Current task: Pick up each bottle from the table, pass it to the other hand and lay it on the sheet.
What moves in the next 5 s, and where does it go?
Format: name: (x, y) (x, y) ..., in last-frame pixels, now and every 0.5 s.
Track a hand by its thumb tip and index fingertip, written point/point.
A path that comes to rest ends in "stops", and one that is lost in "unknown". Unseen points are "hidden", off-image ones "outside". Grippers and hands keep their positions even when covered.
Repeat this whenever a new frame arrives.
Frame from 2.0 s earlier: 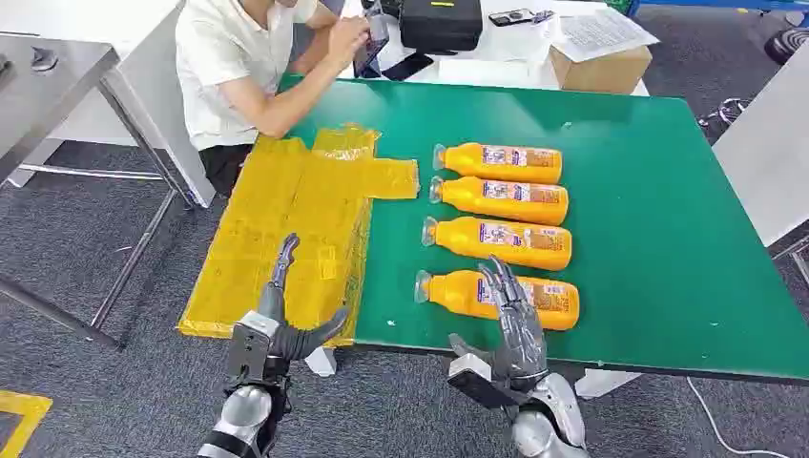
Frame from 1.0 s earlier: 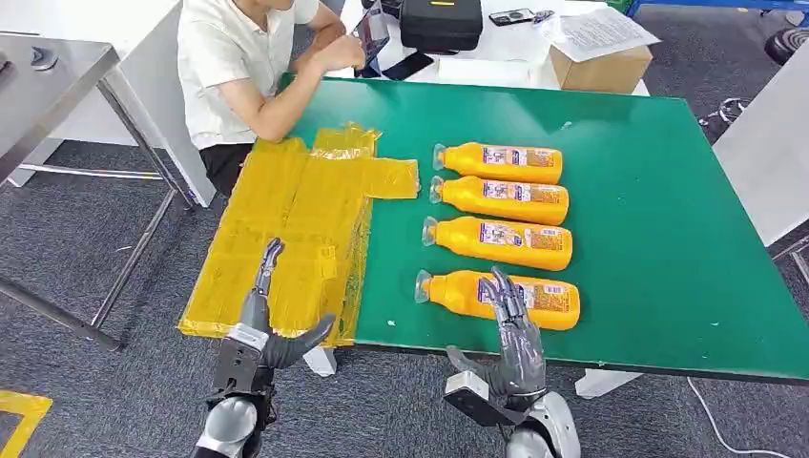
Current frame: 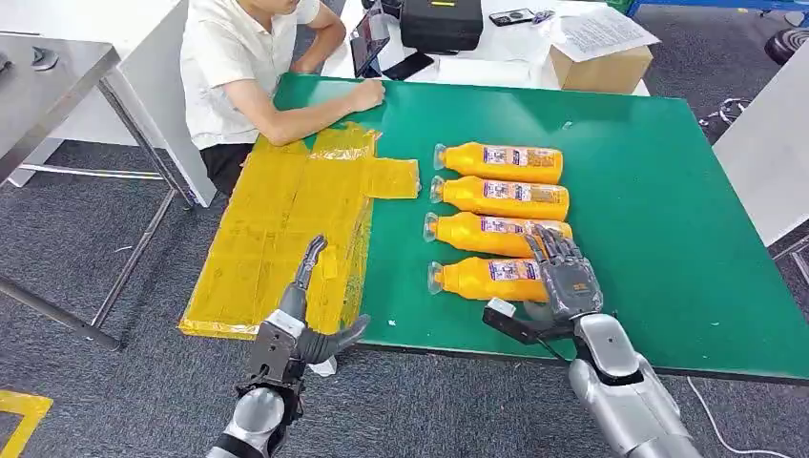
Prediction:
orange detergent bottle: (509, 280) (511, 286) (509, 286) (501, 290) (458, 281) (460, 264) (404, 268) (359, 278) (329, 281) (327, 284) (288, 257)
left robot hand: (368, 318)/(324, 238) (370, 319)/(327, 240) (372, 320)/(329, 240) (370, 315)/(329, 235) (354, 318)/(312, 253) (356, 333)/(319, 262) (362, 326)/(331, 252) (365, 313)/(338, 235) (367, 304)/(351, 232) (358, 307)/(342, 250) (325, 275)/(276, 245)
right robot hand: (523, 307)/(527, 237) (528, 323)/(530, 257) (531, 320)/(527, 264) (530, 321)/(522, 268) (485, 324)/(488, 268) (478, 309)/(490, 258) (427, 315)/(435, 256) (388, 326)/(393, 262) (362, 332)/(364, 264) (354, 351)/(364, 266) (366, 362)/(389, 270)

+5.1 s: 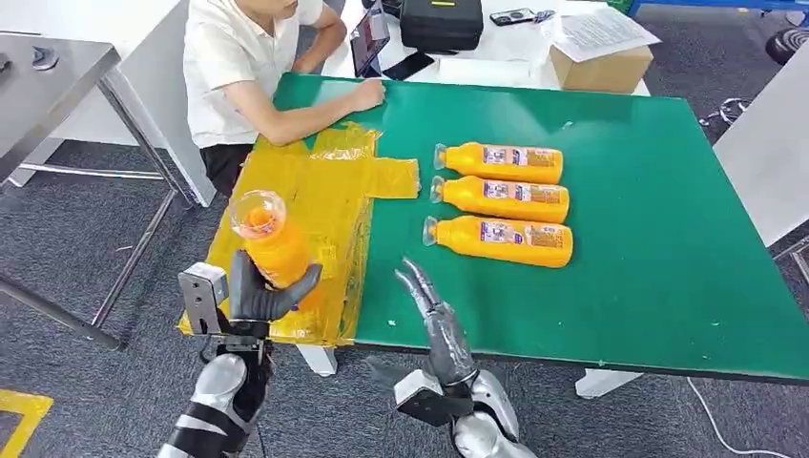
orange detergent bottle: (278, 251) (281, 262) (286, 264) (292, 267) (299, 269) (305, 271) (304, 261) (305, 211) (326, 164) (338, 136) (336, 133)
orange detergent bottle: (499, 240) (499, 240) (499, 240) (499, 240) (504, 267) (508, 293) (507, 288) (509, 284) (513, 277) (496, 273) (447, 274)
left robot hand: (317, 267)/(260, 243) (301, 286)/(291, 234) (301, 292)/(298, 232) (301, 297)/(305, 229) (309, 276)/(265, 204) (327, 264)/(240, 186) (369, 301)/(300, 215) (374, 303)/(306, 215) (378, 304)/(314, 216) (382, 312)/(327, 225) (385, 331)/(348, 246)
right robot hand: (369, 363)/(396, 271) (393, 337)/(440, 258) (390, 338)/(436, 258) (387, 340)/(432, 258) (403, 336)/(443, 257) (435, 329)/(467, 255) (503, 319)/(516, 249) (514, 316)/(524, 250) (523, 311)/(536, 256) (509, 310)/(524, 261) (460, 317)/(475, 264)
human hand (person's right) on the left: (377, 82)/(384, 89) (375, 82)/(383, 89) (389, 102)/(396, 112) (402, 121)/(408, 135) (424, 195)/(426, 209) (433, 260)/(430, 275) (377, 232)/(373, 248) (328, 206)/(321, 220) (350, 188)/(345, 199) (363, 178)/(361, 189) (365, 182)/(361, 192)

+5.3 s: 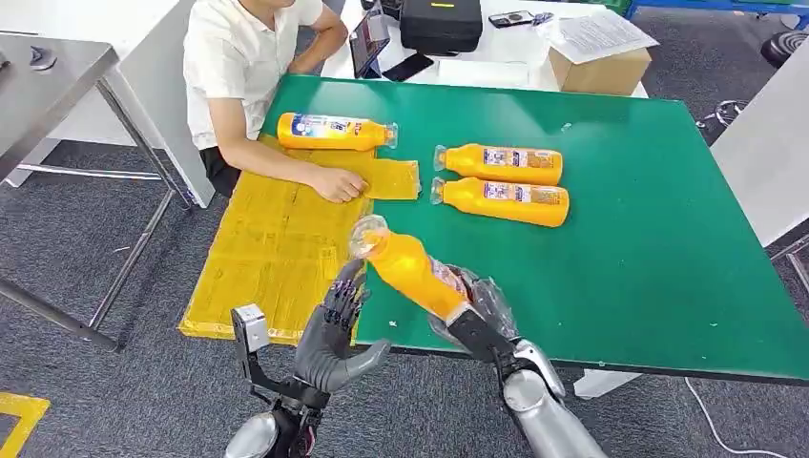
orange detergent bottle: (417, 275) (368, 289) (338, 291) (325, 279) (296, 280) (281, 280) (286, 276) (289, 275) (289, 275) (292, 258) (297, 216)
orange detergent bottle: (502, 199) (502, 199) (502, 199) (502, 199) (502, 199) (501, 199) (500, 201) (498, 243) (496, 287) stops
left robot hand: (387, 343)/(360, 259) (380, 325)/(351, 247) (372, 308)/(347, 248) (355, 283)/(307, 256) (323, 296)/(304, 253) (308, 303)/(311, 250) (316, 302)/(334, 250) (332, 290)/(351, 233) (360, 294)/(370, 240) (375, 309)/(378, 258) (373, 309)/(359, 245)
right robot hand: (431, 321)/(445, 266) (392, 337)/(399, 275) (357, 350)/(368, 274) (362, 361)/(376, 269) (424, 340)/(443, 255) (456, 325)/(481, 246) (442, 323)/(475, 244) (419, 324)/(463, 246) (437, 319)/(461, 246) (476, 313)/(477, 245) (495, 316)/(498, 250)
human hand (person's right) on the left: (365, 183)/(362, 194) (365, 183)/(361, 193) (365, 183)/(361, 193) (365, 182)/(361, 192) (371, 176)/(365, 187) (391, 175)/(384, 188) (433, 178)/(424, 199) (450, 220)/(441, 243) (434, 261)/(427, 280) (408, 247)/(401, 267) (363, 210)/(356, 231)

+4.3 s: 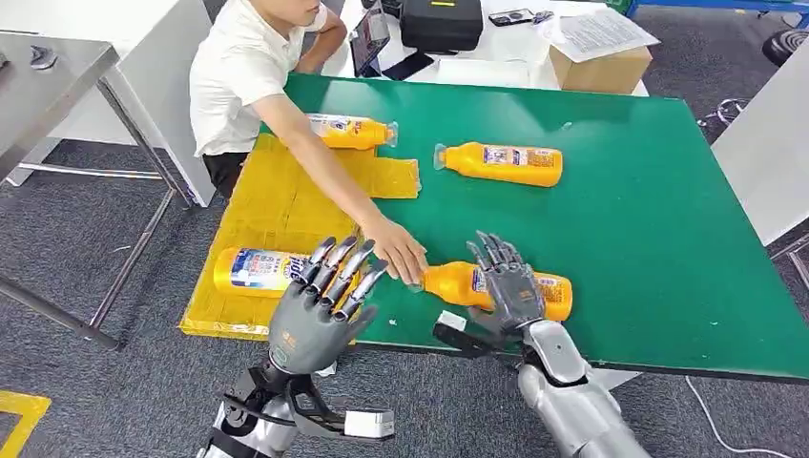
orange detergent bottle: (289, 275) (295, 233) (301, 191) (314, 178) (320, 168) stops
orange detergent bottle: (494, 290) (496, 288) (497, 286) (502, 280) (485, 284) (447, 293) (411, 299) (371, 304) (356, 299) (332, 285) (298, 267)
left robot hand: (375, 309)/(386, 263) (374, 309)/(367, 250) (372, 309)/(348, 237) (382, 309)/(353, 233) (385, 312)/(351, 240) (392, 335)/(359, 260) (410, 351)/(378, 266) (403, 333)/(376, 251) (391, 326)/(372, 256) (364, 304)/(335, 259) (329, 272)/(280, 251)
right robot hand: (469, 311)/(469, 243) (487, 314)/(490, 248) (506, 318)/(511, 253) (515, 314)/(525, 259) (500, 324)/(512, 271) (461, 339)/(471, 280) (429, 343)/(436, 280) (394, 353)/(394, 281) (374, 357)/(376, 272) (370, 356)/(376, 267) (375, 351)/(382, 266)
human hand (person's right) on the left: (426, 262)/(420, 281) (381, 225)/(374, 245) (336, 187)/(329, 210) (343, 107)/(344, 123) (360, 69)/(366, 80) (380, 84)/(387, 92) stops

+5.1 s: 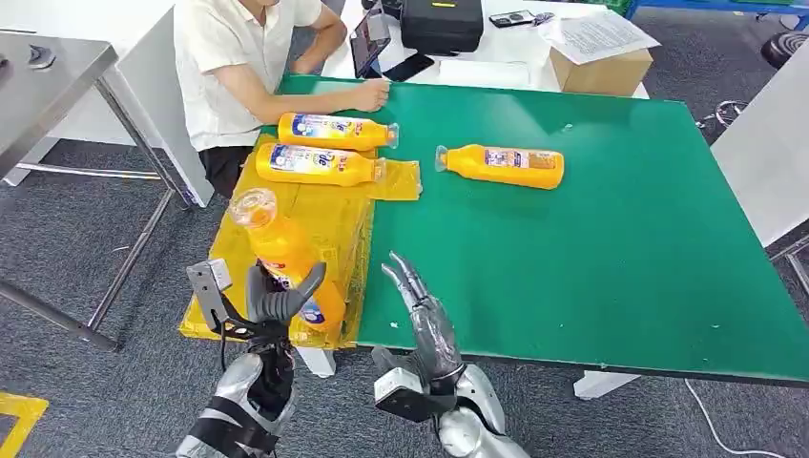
orange detergent bottle: (291, 263) (286, 261) (288, 261) (292, 261) (293, 261) (293, 261) (295, 250) (300, 225) (305, 199) (307, 189) (307, 189)
orange detergent bottle: (501, 163) (501, 163) (501, 163) (501, 163) (501, 174) (502, 230) (503, 265) (502, 270) (501, 275) (502, 276) (486, 279)
left robot hand: (322, 266)/(269, 249) (310, 274)/(287, 239) (300, 286)/(305, 228) (318, 289)/(327, 220) (354, 288)/(347, 207) (364, 299)/(331, 211) (372, 305)/(324, 215) (378, 306)/(332, 219) (384, 307)/(341, 223) (388, 307)/(345, 224) (390, 305)/(351, 221)
right robot hand: (375, 350)/(383, 266) (390, 345)/(397, 257) (401, 339)/(405, 249) (403, 340)/(406, 249) (406, 343)/(411, 255) (413, 344)/(427, 262) (430, 339)/(450, 264) (463, 326)/(485, 255) (496, 313)/(520, 246) (515, 306)/(535, 249) (512, 313)/(519, 262)
human hand (person's right) on the left: (382, 82)/(389, 90) (382, 82)/(389, 90) (382, 82)/(389, 90) (382, 82)/(389, 90) (389, 98)/(396, 106) (427, 185)/(429, 202) (438, 228)/(437, 251) (408, 206)/(409, 230) (377, 183)/(380, 208) (376, 120)/(377, 139) (379, 81)/(383, 91)

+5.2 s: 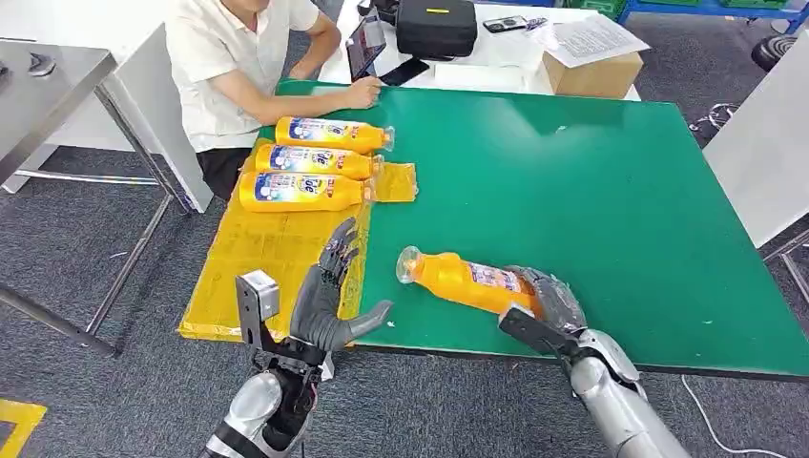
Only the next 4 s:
orange detergent bottle: (474, 282) (439, 295) (408, 287) (346, 299) (345, 288) (310, 277) (282, 278) (277, 288) (272, 288)
left robot hand: (391, 304)/(354, 219) (377, 312)/(339, 241) (374, 330)/(339, 257) (377, 320)/(348, 238) (377, 314)/(349, 261) (339, 301)/(299, 250) (305, 302)/(279, 250) (295, 308)/(295, 256) (291, 311)/(300, 244)
right robot hand: (507, 318)/(507, 268) (466, 336)/(473, 277) (432, 332)/(445, 269) (377, 352)/(380, 278) (355, 363)/(370, 272) (368, 377)/(389, 297) (390, 382)/(412, 309) (426, 356)/(447, 298) (420, 357)/(439, 299)

